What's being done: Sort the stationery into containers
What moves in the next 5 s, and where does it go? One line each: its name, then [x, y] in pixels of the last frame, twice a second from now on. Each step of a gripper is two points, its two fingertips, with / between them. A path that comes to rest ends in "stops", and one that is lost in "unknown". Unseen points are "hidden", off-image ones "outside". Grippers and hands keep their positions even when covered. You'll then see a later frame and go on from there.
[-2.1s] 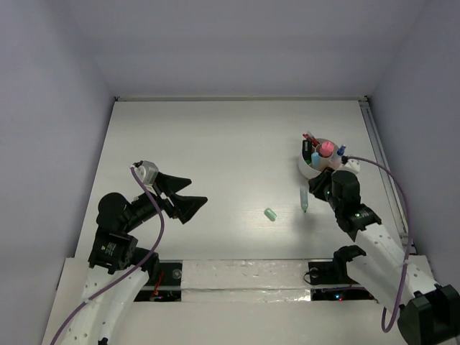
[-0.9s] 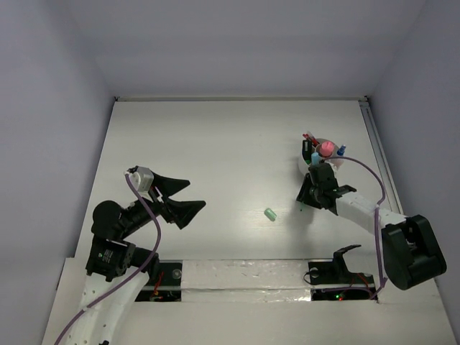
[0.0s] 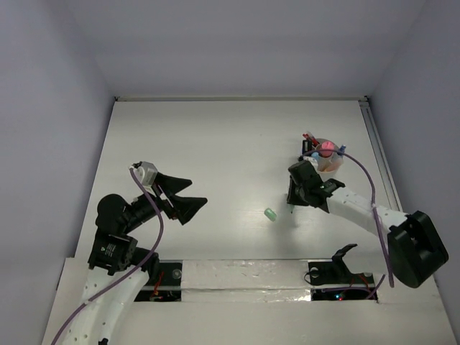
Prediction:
green highlighter: [294, 198] [239, 197] [222, 200] [219, 203] [217, 205] [216, 202] [216, 194] [216, 191] [214, 189] [212, 190] [210, 190]
left gripper: [193, 182]/[208, 200] [199, 183]/[212, 193] [203, 186]/[213, 191] [206, 191]/[212, 195] [208, 195]/[211, 198] [207, 191]/[209, 195] [206, 189]/[209, 192] [206, 188]/[209, 191] [205, 186]/[207, 190] [202, 187]/[204, 191] [199, 188]/[202, 193]
right gripper: [288, 203]/[296, 205] [236, 201]/[242, 199] [218, 203]/[224, 200] [214, 207]/[217, 200] [212, 209]/[213, 199] [211, 206]/[213, 197] [215, 199]/[220, 185] [219, 197]/[231, 176] [223, 201]/[237, 176] [217, 200]/[227, 179] [211, 199]/[217, 183]

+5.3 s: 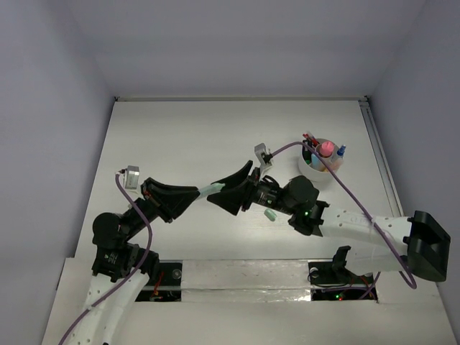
green highlighter: [208, 190] [208, 191] [213, 201] [218, 211] [214, 208] [211, 208] [206, 194] [203, 183] stops
green highlighter cap: [270, 214] [270, 214] [270, 214] [270, 214] [270, 214] [270, 214] [270, 214] [270, 214] hidden hidden [266, 202]
left gripper: [198, 188]/[200, 193] [198, 189]/[200, 195] [204, 199]/[205, 208] [209, 209]/[211, 221] [208, 211]/[213, 222] [210, 214]/[213, 220] [208, 202]/[211, 206] [205, 192]/[209, 195] stops
right gripper: [207, 198]/[211, 185] [205, 193]/[207, 186] [210, 203]/[210, 196] [215, 212]/[214, 206] [210, 210]/[208, 204] [207, 209]/[205, 203] [227, 204]/[232, 195] [249, 206]/[259, 197] [264, 220]/[275, 216] [265, 215]/[273, 212] [262, 203]/[270, 203]

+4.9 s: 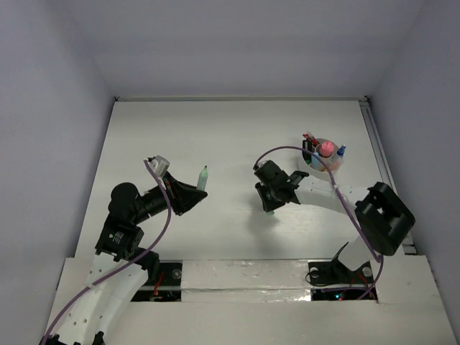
green highlighter: [202, 182] [194, 176] [188, 171] [188, 171] [188, 171] [187, 170] [185, 170] [184, 172] [186, 178] [189, 186] [191, 193]
green highlighter cap: [269, 210] [229, 177] [199, 152] [193, 144] [190, 145] [188, 149] [186, 154] [184, 158] [186, 165] [189, 174] [191, 181]
left gripper: [205, 190]/[208, 194] [198, 184]/[201, 187] [193, 179]/[196, 183] [193, 179]/[196, 183] [192, 179]/[196, 183] [191, 178]/[195, 182] [190, 178]/[193, 181] [189, 180]/[193, 183] [191, 186]/[194, 189] [193, 194]/[197, 198] [195, 202]/[198, 206]
right gripper: [265, 211]/[272, 210] [224, 174]/[230, 175] [194, 146]/[198, 147] [189, 137]/[192, 140] [185, 139]/[189, 142] [184, 143]/[187, 146] [181, 149]/[185, 151] [179, 154]/[183, 156] [181, 161]/[185, 162] [185, 170]/[188, 171] [187, 178]/[191, 179]

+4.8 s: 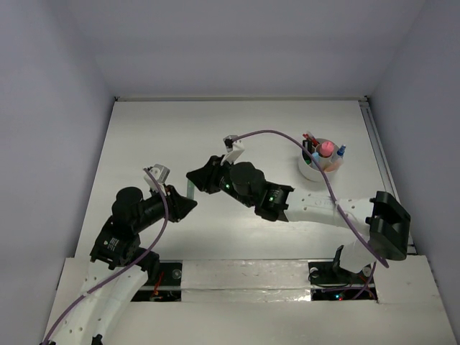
green highlighter: [190, 190] [192, 198] [190, 210] [194, 194] [188, 170] [188, 170] [189, 170] stops
green highlighter cap: [190, 178] [193, 185] [189, 197] [201, 187] [195, 160] [195, 160] [196, 160] [196, 161] [195, 162] hidden hidden
left gripper: [194, 200]/[198, 203] [195, 206]/[199, 210] [193, 216]/[197, 220] [190, 199]/[194, 203] [186, 178]/[190, 181] stops
right gripper: [186, 175]/[190, 176] [188, 182]/[192, 183] [184, 193]/[188, 194] [198, 222]/[202, 222] [208, 252]/[214, 253] [201, 212]/[233, 226] [190, 189]/[222, 203] [182, 169]/[210, 181] [185, 163]/[201, 170] [185, 160]/[200, 168] [184, 157]/[198, 165]

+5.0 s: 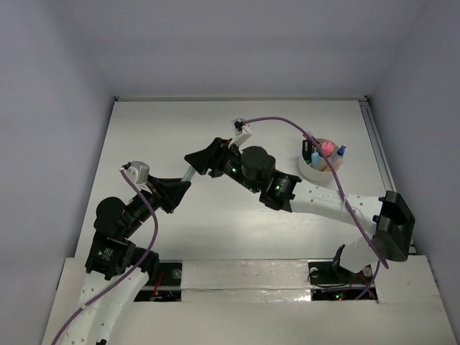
green highlighter: [189, 174] [189, 173] [185, 175] [189, 178] [206, 175] [222, 172] [292, 160] hidden hidden hidden hidden
green highlighter cap: hidden [195, 162] [190, 164] hidden hidden [233, 157] hidden hidden hidden hidden hidden
right gripper: [184, 157]/[198, 165] [187, 154]/[195, 160] [181, 155]/[189, 160] [183, 161]/[191, 165] [199, 159]/[206, 163] [215, 157]/[222, 161] [297, 146]/[302, 151] [321, 157]/[326, 160] [323, 159]/[329, 162] [320, 159]/[327, 162] [320, 154]/[329, 160]

